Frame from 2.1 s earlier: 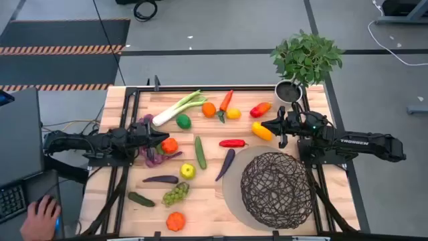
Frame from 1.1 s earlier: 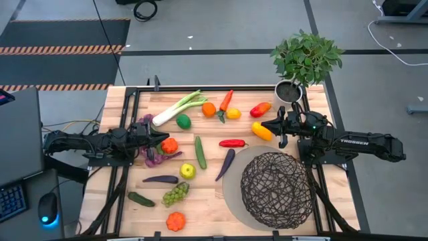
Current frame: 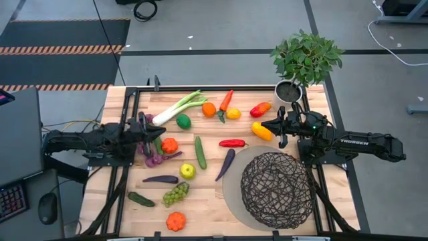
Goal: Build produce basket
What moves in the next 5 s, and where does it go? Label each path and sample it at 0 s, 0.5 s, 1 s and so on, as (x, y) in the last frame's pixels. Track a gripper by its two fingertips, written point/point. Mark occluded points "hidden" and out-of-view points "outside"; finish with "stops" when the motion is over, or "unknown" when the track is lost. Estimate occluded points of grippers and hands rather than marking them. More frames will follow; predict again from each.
robot's left gripper: (167, 129)/(167, 130) (178, 125)/(179, 126) (191, 107)/(192, 108) (188, 98)/(188, 99) (188, 95)/(189, 98) (185, 111)/(191, 116) stops
robot's right gripper: (261, 123)/(261, 122) (261, 122)/(261, 122) (265, 113)/(265, 113) (252, 107)/(252, 107) (241, 102)/(241, 102) (238, 100)/(239, 99) (233, 116)/(236, 113) (235, 141)/(238, 130) (238, 149)/(240, 137) stops

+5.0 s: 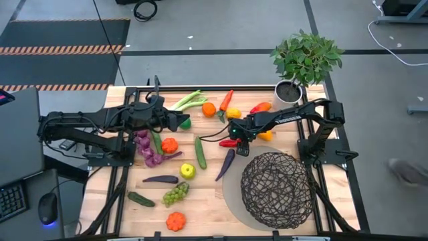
red chili pepper: (233, 143) (238, 140) (244, 137) (266, 155) (272, 168) (282, 191) stops
robot's left gripper: (183, 112)/(190, 115) (183, 112)/(190, 115) (185, 115)/(192, 119) (190, 120)/(198, 123) (190, 120)/(198, 124) (192, 124)/(198, 127) (164, 134)/(175, 137) (153, 136)/(161, 136) (153, 140)/(163, 140) (151, 140)/(163, 143) (157, 140)/(165, 142)
robot's right gripper: (239, 146)/(241, 139) (244, 147)/(245, 144) (253, 140)/(254, 138) (277, 159)/(278, 156) (282, 167)/(285, 160) (257, 155)/(261, 144) (246, 146)/(251, 137) (246, 144)/(251, 134) (248, 145)/(252, 135) (252, 148)/(256, 138) (252, 147)/(257, 138)

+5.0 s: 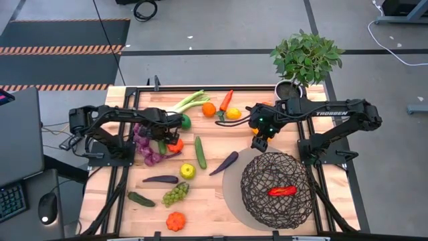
green cucumber: (161, 140) (186, 129) (210, 119) (225, 127) (227, 132) (227, 131) (227, 129) (245, 143) (273, 162) (282, 175) (268, 187)
robot's left gripper: (157, 140)/(165, 142) (159, 136)/(164, 140) (204, 117)/(208, 122) (222, 127)/(224, 133) (225, 131)/(227, 137) (222, 127)/(225, 133) (220, 125)/(224, 131) (192, 118)/(199, 126) (164, 117)/(173, 124) (157, 125)/(164, 134) (157, 120)/(163, 131)
robot's right gripper: (252, 147)/(257, 138) (252, 147)/(258, 138) (256, 134)/(264, 128) (242, 116)/(249, 114) (226, 118)/(232, 116) (225, 123)/(230, 121) (226, 124)/(228, 122) (244, 139)/(245, 137) (274, 157)/(277, 155) (279, 170)/(282, 167) (270, 180)/(277, 175)

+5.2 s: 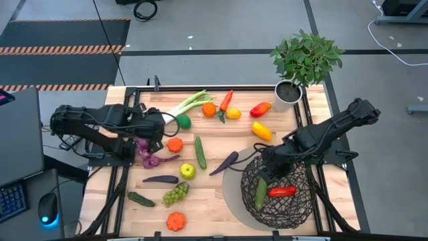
string of purple onions: (147, 145) (147, 145) (147, 145) (147, 145) (147, 145) (147, 145) (148, 145) (151, 146) (161, 137) (199, 123) (219, 123)
robot's left gripper: (156, 122)/(161, 133) (150, 145)/(153, 152) (160, 152)/(160, 160) (160, 154)/(160, 165) (166, 154)/(166, 166) (163, 154)/(163, 165) (166, 159)/(166, 160) (168, 159)/(168, 160) (177, 144)/(177, 146) (208, 115)/(208, 116) (232, 114)/(232, 116)
robot's right gripper: (268, 185)/(278, 180) (265, 189)/(275, 181) (262, 182)/(271, 173) (258, 178)/(267, 170) (259, 180)/(268, 172) (259, 180)/(268, 173) (259, 181)/(267, 172) (258, 179)/(266, 170) (258, 179)/(265, 169) (270, 166)/(278, 157) (267, 152)/(269, 141)

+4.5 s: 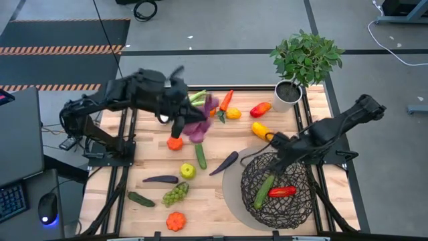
string of purple onions: (199, 123) (219, 123) (241, 141) (263, 159) (264, 171) (266, 183) (267, 193) stops
robot's left gripper: (208, 115)/(208, 116) (232, 114)/(232, 116) (260, 134)/(260, 135) (273, 148)/(273, 150) (279, 163)/(279, 167) (277, 155)/(278, 166) (251, 141)/(252, 152) (220, 148)/(220, 157) (205, 146)/(209, 152) (196, 145)/(204, 147) (190, 149)/(202, 151)
robot's right gripper: (270, 166)/(278, 157) (267, 152)/(269, 141) (284, 154)/(285, 146) (286, 154)/(286, 144) (290, 155)/(291, 146) (290, 155)/(291, 147) (285, 156)/(287, 147) (274, 165)/(278, 155) (275, 170)/(279, 160) (273, 169)/(277, 160) (271, 171)/(275, 162)

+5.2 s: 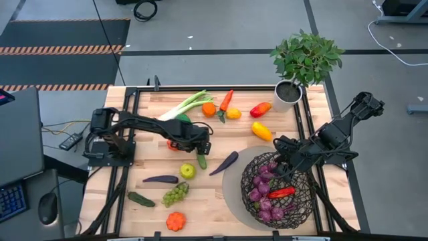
green cucumber: (200, 153) (200, 153) (200, 153) (203, 160) (220, 159) (221, 159) (221, 159) (221, 158) (221, 158) (220, 157) (222, 154)
robot's left gripper: (190, 149)/(202, 152) (195, 152)/(207, 153) (195, 152)/(205, 154) (203, 157)/(205, 157) (224, 151)/(224, 151) (206, 149)/(209, 152) (210, 150)/(219, 158) (211, 158)/(220, 168) (213, 158)/(221, 167) (215, 158)/(218, 162) (217, 156)/(220, 159)
robot's right gripper: (271, 171)/(275, 162) (269, 172)/(274, 163) (267, 174)/(272, 165) (267, 174)/(272, 165) (274, 174)/(279, 165) (274, 172)/(280, 163) (273, 172)/(279, 163) (274, 173)/(279, 165) (274, 174)/(281, 167) (274, 174)/(281, 166) (280, 174)/(286, 166)

